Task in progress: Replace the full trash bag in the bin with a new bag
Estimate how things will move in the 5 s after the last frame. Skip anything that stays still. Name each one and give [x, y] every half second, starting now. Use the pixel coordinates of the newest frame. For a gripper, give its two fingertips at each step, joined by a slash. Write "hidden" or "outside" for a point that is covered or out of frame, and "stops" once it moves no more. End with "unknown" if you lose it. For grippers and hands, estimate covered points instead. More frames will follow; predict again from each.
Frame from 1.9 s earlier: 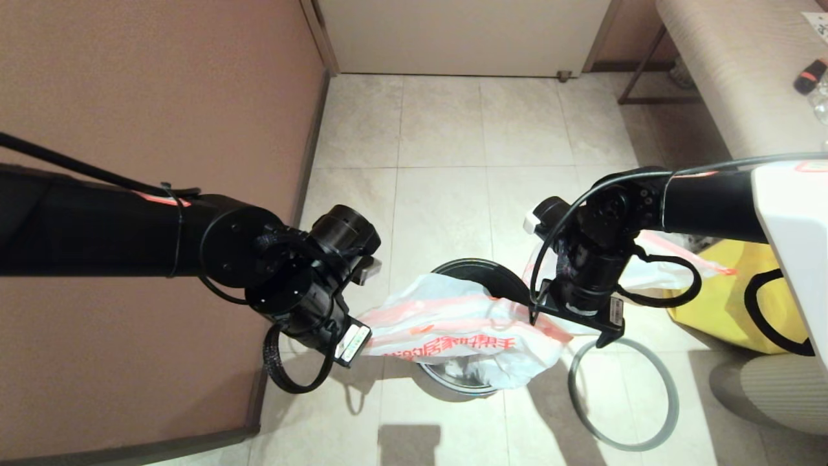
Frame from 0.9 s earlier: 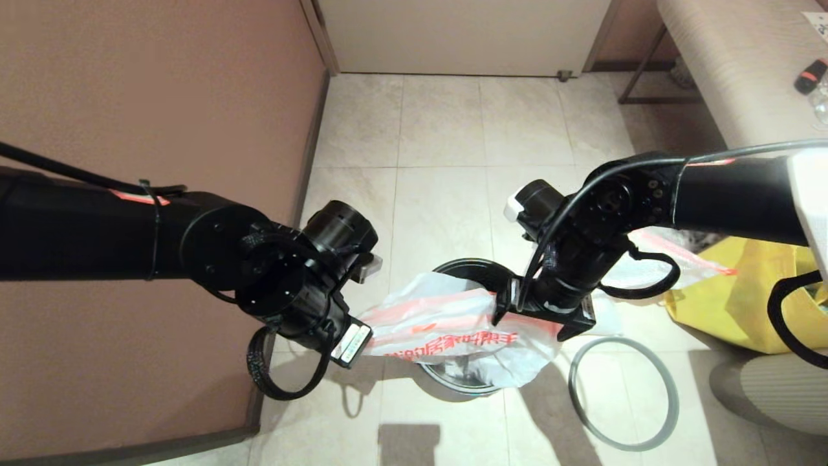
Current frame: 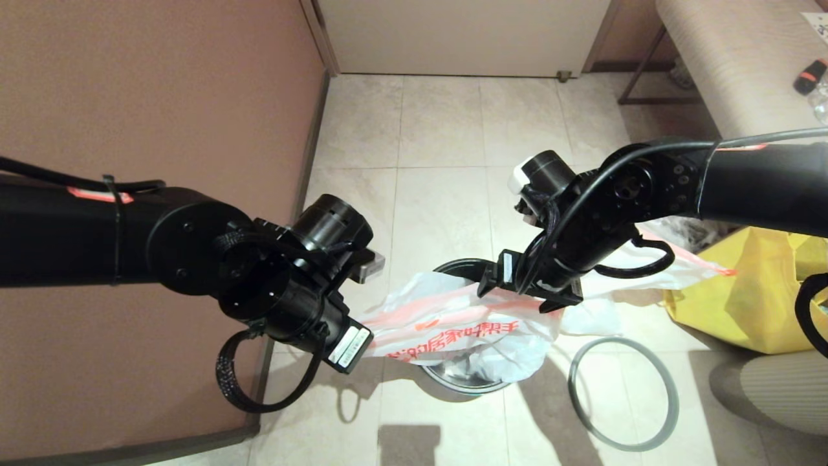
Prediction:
white drawstring trash bag: [463, 326] [463, 327] [464, 329] [466, 330] [462, 331] [455, 329] [453, 328] [454, 329] [472, 320] [479, 324] [465, 346]
robot's left gripper: [345, 344]/[346, 344] [347, 343]/[348, 344] [346, 342]/[347, 343] [346, 339]/[347, 339] [341, 329]/[342, 330] [333, 316]/[334, 316] [329, 312]/[330, 313] [330, 313]/[331, 313] [348, 290]/[349, 291] [369, 314]/[369, 315] [367, 372]/[368, 373]
robot's right gripper: [479, 292]/[541, 305] [480, 311]/[544, 321] [492, 323]/[558, 336] [509, 332]/[573, 343] [536, 360]/[605, 369] [537, 363]/[602, 374] [532, 350]/[572, 361] [548, 366]/[549, 366] [564, 331]/[566, 331] [572, 346]/[574, 346] [557, 386]/[558, 387]

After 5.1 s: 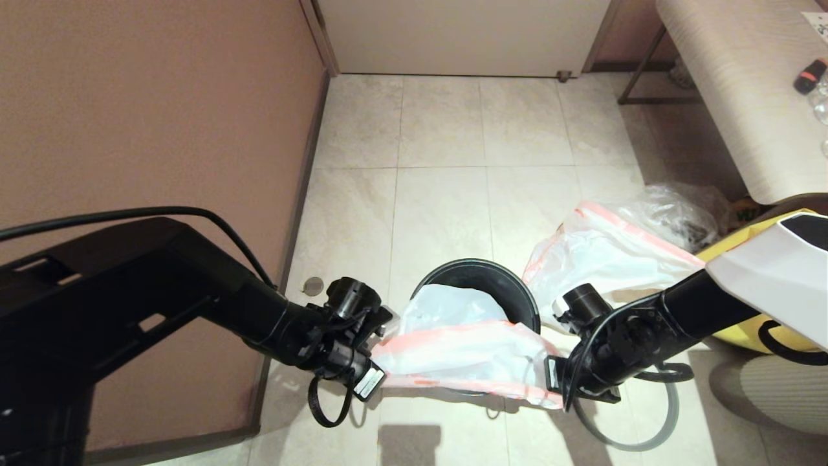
robot's left gripper: [368, 374]/[369, 374] [369, 366]/[369, 366] [389, 330]/[390, 330] [390, 316]/[406, 320] [368, 320]/[399, 338] [373, 316]/[406, 338] [389, 334]/[390, 334] [446, 373]/[451, 376] [441, 376]/[480, 384] [438, 380]/[489, 383] [428, 377]/[481, 376]
robot's right gripper: [557, 391]/[558, 392] [568, 390]/[569, 390] [561, 358]/[562, 358] [555, 347]/[570, 350] [553, 380]/[597, 386] [546, 375]/[601, 381] [570, 377]/[571, 377] [601, 365]/[602, 365] [616, 364]/[617, 364] [618, 360]/[620, 360] [620, 354]/[621, 354]

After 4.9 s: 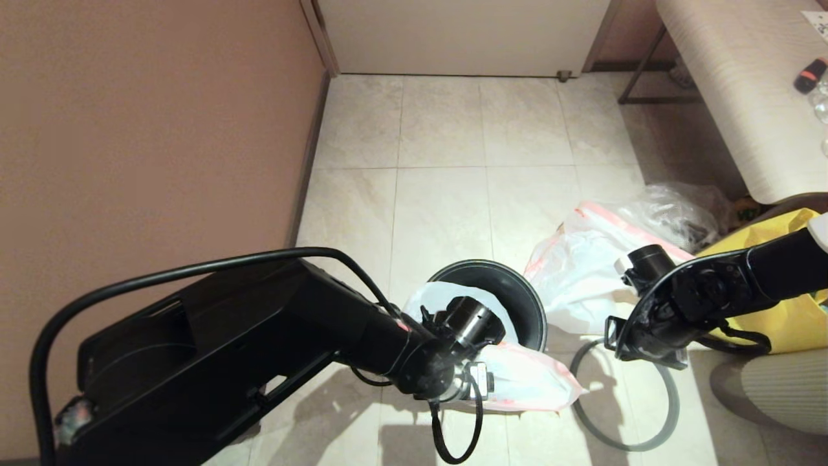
white drawstring trash bag: [479, 353] [480, 353] [485, 370] [485, 370] [475, 345] [468, 335] [466, 331] [467, 331] [467, 331] [466, 325] [467, 319]
round black trash bin: [479, 329] [479, 329] [500, 351] [506, 355] [485, 327] [477, 319] [475, 316] [476, 317] [476, 316] [477, 311] [478, 306]
robot's left gripper: [431, 383]/[485, 385] [416, 367]/[468, 364] [424, 367]/[453, 365] [432, 353]/[439, 352] [423, 334]/[429, 332] stops
robot's right gripper: [621, 354]/[622, 354] [619, 354]/[620, 354] [617, 355]/[619, 355] [574, 360]/[575, 360] [539, 350]/[540, 350] [529, 390]/[530, 390] [523, 375]/[524, 375] [527, 366]/[528, 366] [528, 379]/[529, 379] [529, 361]/[530, 361] [546, 328]/[547, 329]

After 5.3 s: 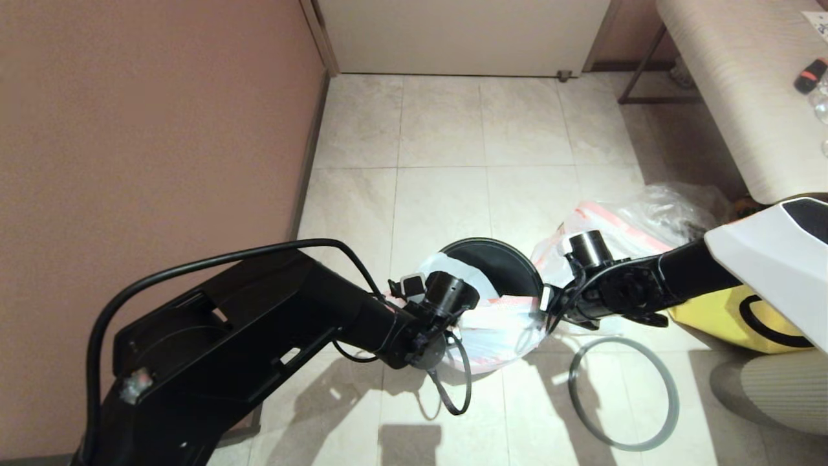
white drawstring trash bag: [468, 316] [470, 317] [478, 326] [495, 353] [486, 339] [482, 330] [483, 327] [486, 325] stops
round black trash bin: [479, 304] [480, 305] [488, 315] [505, 345] [494, 333] [489, 324] stops
robot's left gripper: [426, 332]/[433, 331] [427, 333]/[433, 332] [434, 339]/[441, 338] [442, 342]/[448, 342] [431, 325]/[436, 324] stops
robot's right gripper: [551, 308]/[551, 308] [552, 300]/[552, 300] [546, 289]/[547, 289] [558, 270]/[559, 270] [558, 317]/[559, 318] [525, 342]/[526, 342] [510, 336]/[511, 336] [525, 299]/[526, 299] [548, 269]/[549, 269] [554, 271]/[555, 271] [578, 282]/[579, 283]

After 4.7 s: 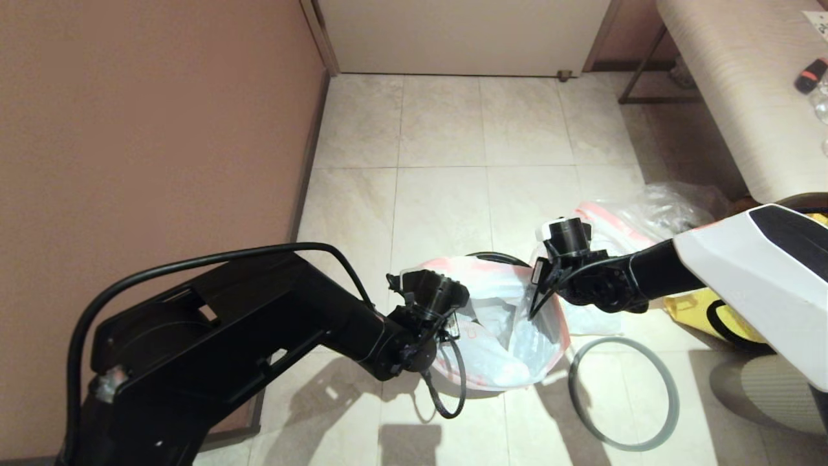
white drawstring trash bag: [489, 321] [492, 325] [493, 328] [493, 328] [496, 330] [499, 333] [499, 333] [501, 328] [499, 327] [496, 333] [494, 341]
round black trash bin: [489, 320] [492, 323] [493, 325] [493, 325] [495, 327] [496, 328] [493, 325] [493, 326] [493, 326] [492, 332] [491, 339]
robot's left gripper: [427, 320]/[433, 319] [428, 325]/[434, 324] [429, 326]/[434, 326] [429, 326]/[434, 325] [428, 326]/[434, 325] [479, 351]/[485, 351] [431, 327]/[436, 326] [428, 326]/[433, 325] [427, 326]/[432, 325] [427, 325]/[432, 324] [417, 325]/[443, 322]
robot's right gripper: [558, 270]/[559, 270] [572, 284]/[574, 284] [543, 282]/[544, 282] [535, 283]/[550, 279] [527, 282]/[562, 270] [541, 282]/[542, 281] [547, 275]/[548, 274] [565, 266]/[566, 266] [564, 274]/[565, 274] [543, 288]/[544, 288] [538, 287]/[567, 283]

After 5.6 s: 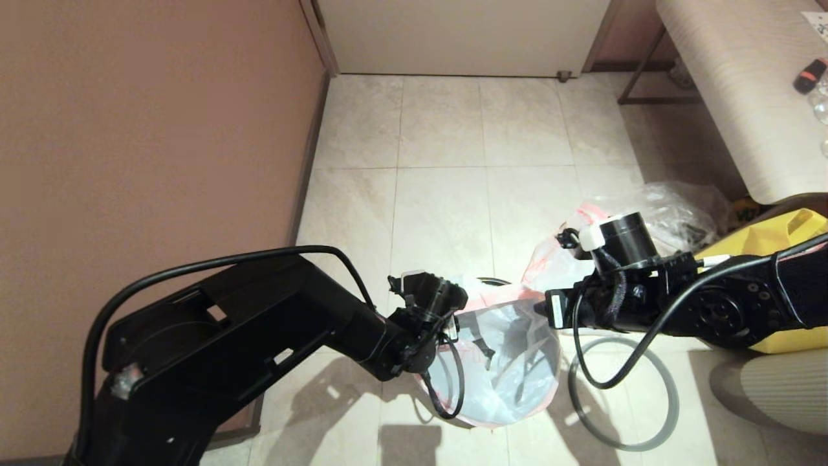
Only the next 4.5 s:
white drawstring trash bag: [490, 349] [488, 350] [487, 350] [486, 350] [493, 344] [499, 339] [508, 340] [514, 342] [514, 340] [508, 330]
round black trash bin: [489, 348] [488, 348] [487, 348] [488, 347] [493, 342] [498, 336] [507, 341] [512, 346] [512, 344] [506, 334]
robot's left gripper: [407, 325]/[450, 319] [404, 326]/[451, 319] [401, 324]/[450, 317] [416, 323]/[435, 320] [422, 323]/[428, 322] [430, 325]/[435, 324] [440, 332]/[445, 332] [445, 333]/[451, 333] [445, 332]/[451, 332] [438, 315]/[444, 315]
robot's right gripper: [537, 306]/[570, 303] [508, 306]/[508, 306] [504, 317]/[505, 317] [493, 345]/[494, 345] [478, 317]/[479, 317] [481, 292]/[482, 292] [480, 272]/[481, 272] [480, 262]/[481, 261] [493, 254]/[494, 254] [502, 258]/[502, 258]

